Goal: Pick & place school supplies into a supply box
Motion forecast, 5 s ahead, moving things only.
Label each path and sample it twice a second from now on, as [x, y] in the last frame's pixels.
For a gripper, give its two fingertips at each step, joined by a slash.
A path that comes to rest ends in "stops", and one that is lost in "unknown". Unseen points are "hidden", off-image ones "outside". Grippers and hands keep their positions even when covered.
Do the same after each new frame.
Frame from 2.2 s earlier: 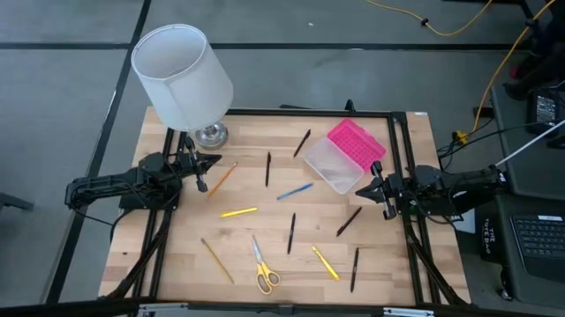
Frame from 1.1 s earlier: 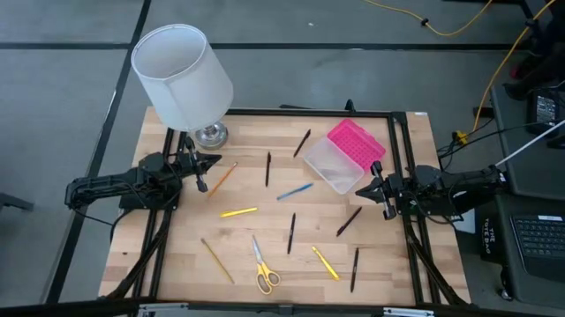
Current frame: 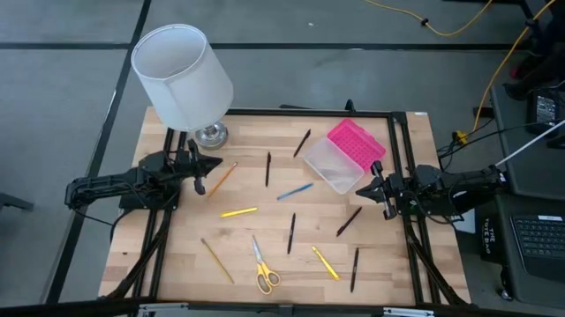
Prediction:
robot's left gripper: [223, 161]/[223, 162] [224, 171]/[224, 171] [224, 171]/[224, 171] [227, 168]/[227, 169] [235, 178]/[235, 178] [242, 192]/[242, 192] [242, 195]/[242, 195] [243, 193]/[243, 193] [246, 189]/[246, 189] [256, 197]/[256, 197] [259, 202]/[259, 202]
robot's right gripper: [357, 194]/[356, 192] [356, 191]/[356, 190] [353, 182]/[353, 182] [342, 177]/[342, 177] [330, 181]/[330, 180] [330, 181]/[330, 179] [329, 186]/[329, 186] [325, 198]/[325, 197] [333, 214]/[333, 213] [337, 215]/[337, 212] [344, 217]/[343, 211]

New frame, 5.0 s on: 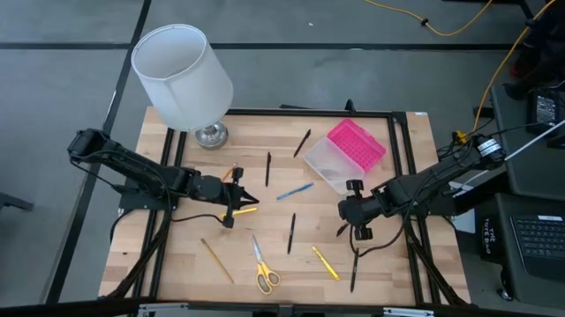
black pen with reddish band: [349, 221] [349, 221] [349, 221] hidden hidden hidden hidden [339, 219] [337, 214] [334, 210] [327, 194]
robot's right gripper: [344, 217]/[343, 211] [348, 224]/[347, 215] [355, 221]/[353, 213] [353, 223]/[351, 215] [353, 225]/[350, 217] [350, 226]/[349, 222] [349, 225]/[348, 223] [341, 226]/[340, 224] [336, 225]/[335, 223] [329, 212]/[328, 211] [319, 197]/[318, 196]

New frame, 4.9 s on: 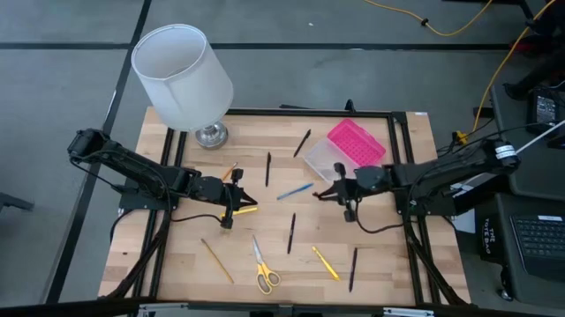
black pen with reddish band: [328, 199] [325, 175] [329, 165] [333, 159] [338, 154] [340, 156] [339, 159] stops
robot's right gripper: [319, 199]/[319, 197] [322, 175]/[322, 173] [326, 165]/[327, 164] [337, 156]/[338, 155] [338, 152]/[339, 151] [339, 156]/[339, 155] [338, 161]/[340, 159] [338, 161]/[340, 159] [339, 162]/[342, 158] [337, 155]/[341, 151] [333, 171]/[334, 166]

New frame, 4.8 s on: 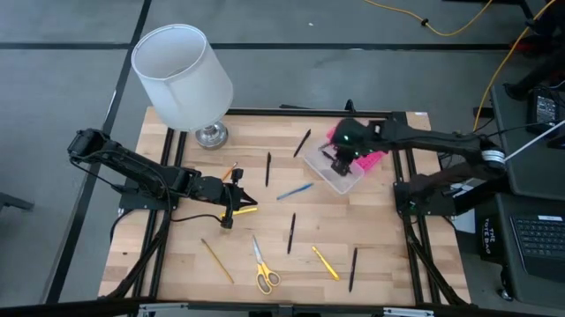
robot's right gripper: [335, 158]/[338, 153] [340, 193]/[340, 189] [349, 213]/[349, 212] [353, 222]/[353, 221] [353, 228]/[353, 227] [349, 237]/[349, 237] [351, 253]/[351, 253] [350, 256]/[349, 256] [356, 263]/[349, 258] [357, 266]/[350, 261] [360, 262]/[353, 257]

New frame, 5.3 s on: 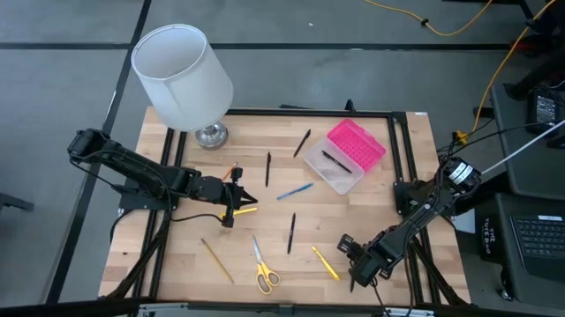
black pen: [354, 269] [359, 271] [357, 269] [359, 268] [360, 266] [359, 262] [345, 246] [333, 232] [320, 218] [318, 204] [319, 195]
robot's right gripper: [359, 263]/[352, 258] [363, 267]/[358, 264] [362, 264]/[360, 262] [363, 264]/[362, 262] [367, 262]/[366, 261] [363, 260]/[362, 258] [349, 244]/[348, 243] [335, 234]/[334, 232] [319, 218]/[318, 216] [315, 203]/[314, 201] [314, 190]/[314, 188]

